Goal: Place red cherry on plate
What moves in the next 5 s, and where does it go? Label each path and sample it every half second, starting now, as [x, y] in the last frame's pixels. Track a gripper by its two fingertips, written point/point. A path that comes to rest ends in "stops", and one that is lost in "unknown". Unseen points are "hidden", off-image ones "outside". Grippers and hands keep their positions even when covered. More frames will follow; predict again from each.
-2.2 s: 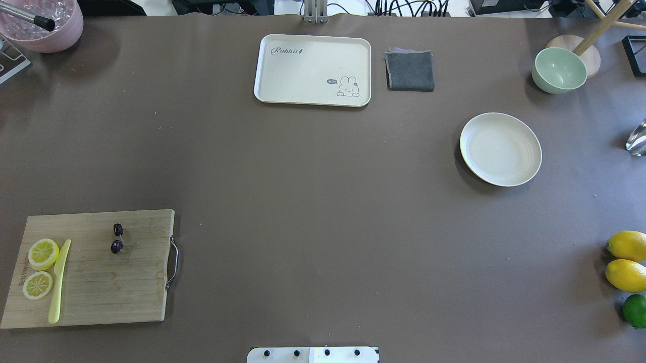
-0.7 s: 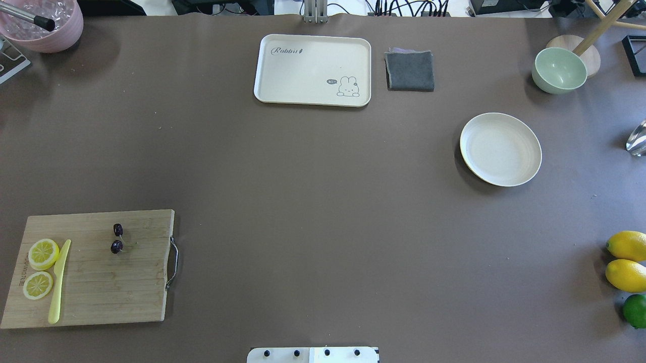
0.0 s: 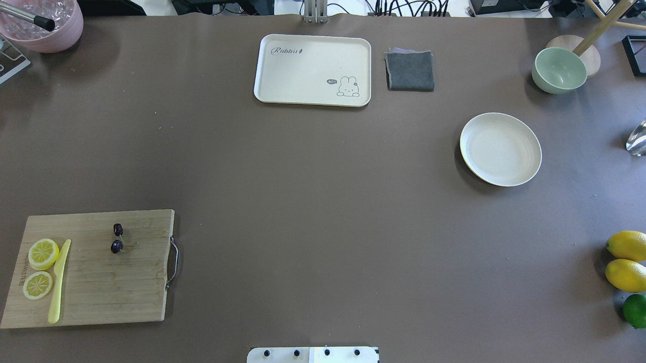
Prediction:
round cream plate: [501, 149] [501, 149] [501, 149] [482, 145] [459, 140] [376, 138] [302, 170] [293, 189] stops
robot's left gripper: outside outside outside outside outside outside outside outside outside [25, 126]/[59, 126] [59, 183]/[95, 182]
robot's right gripper: [632, 130]/outside [553, 158]/[587, 156] [526, 165]/[553, 168] [523, 162]/[530, 163] [501, 146]/[503, 146] [416, 144]/[418, 144] [338, 184]/[340, 185] [331, 196]/[335, 197] [337, 158]/[366, 167] [429, 103]/[467, 110] [543, 77]/[582, 79]

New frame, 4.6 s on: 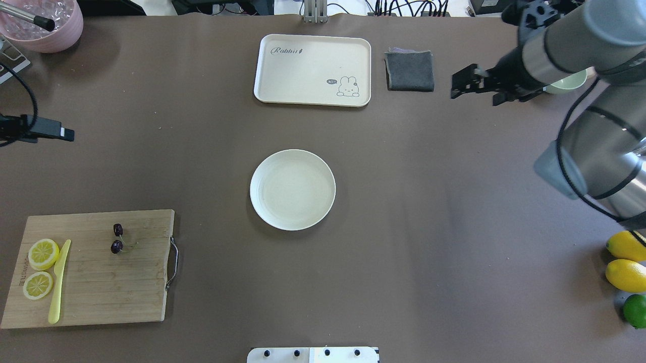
pair of dark red cherries: [117, 239] [117, 239] [117, 239] [117, 239] [131, 233] [144, 228] [161, 221] [247, 189] [279, 186] stops
robot's left gripper: [38, 138]/[73, 137] [60, 192]/[96, 192] [85, 221]/[119, 222] [106, 225]/[123, 225] [111, 226]/[125, 226] [117, 225]/[122, 225] [159, 206]/[163, 206] [243, 174]/[247, 173] [265, 168]/[283, 164] [240, 160]/[276, 152] [129, 123]/[174, 126]
robot's right gripper: [453, 95]/[492, 101] [561, 75]/[600, 77] [627, 74]/outside [638, 77]/outside [638, 77]/outside [639, 78]/outside outside outside outside outside outside

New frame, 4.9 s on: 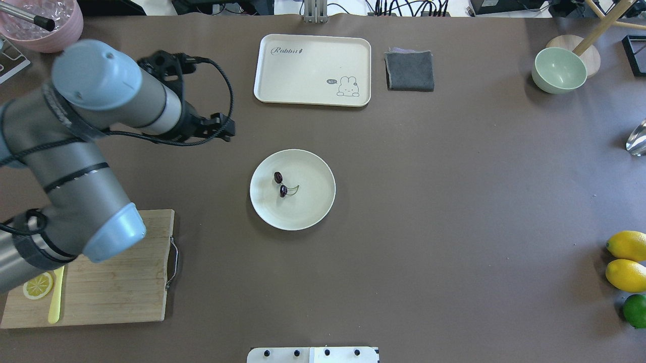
robot's left gripper: [168, 135]/[211, 134] outside/[39, 121] outside outside outside outside outside outside outside stops

